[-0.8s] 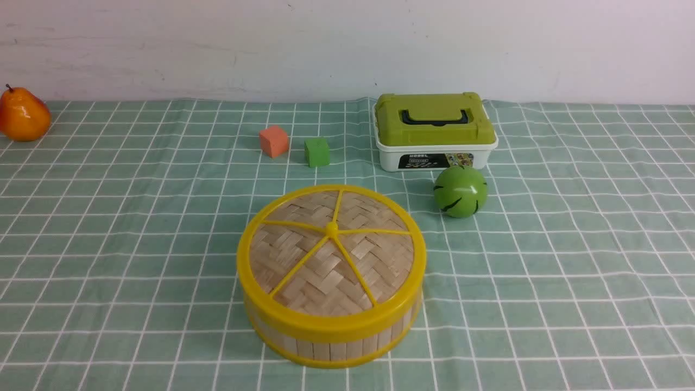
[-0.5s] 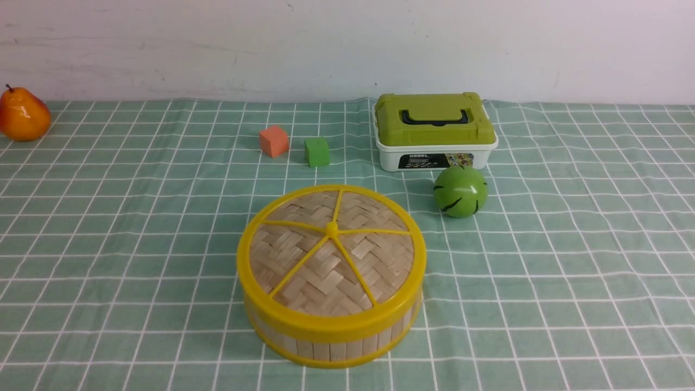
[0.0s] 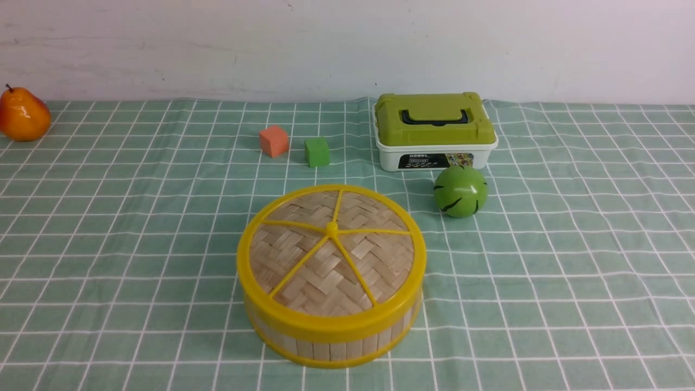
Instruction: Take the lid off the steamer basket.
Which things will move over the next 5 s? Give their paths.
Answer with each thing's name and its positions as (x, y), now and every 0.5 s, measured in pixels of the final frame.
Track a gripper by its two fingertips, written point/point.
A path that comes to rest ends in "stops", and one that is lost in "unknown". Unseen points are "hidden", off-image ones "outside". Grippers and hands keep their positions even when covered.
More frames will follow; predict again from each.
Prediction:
yellow-rimmed woven steamer lid: (331, 258) (331, 258) (331, 258) (331, 258) (331, 258) (331, 258) (331, 258) (331, 258) (331, 258) (331, 258) (346, 196)
robot's right gripper: outside outside outside outside outside outside (678, 243)/(678, 243) (465, 191)/(467, 189) (329, 197)/(352, 182) (310, 228)/(328, 219) (319, 188)/(325, 185)

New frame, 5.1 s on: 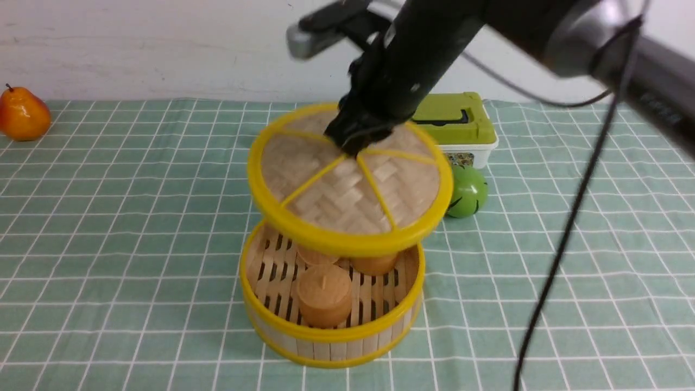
yellow-rimmed woven steamer lid: (350, 180) (526, 239) (564, 282) (546, 297) stops
robot's right gripper: (331, 147)/(338, 144) (574, 134)/(582, 133) (545, 248)/(553, 247) (528, 263)/(545, 262) (673, 163)/outside outside outside outside outside stops

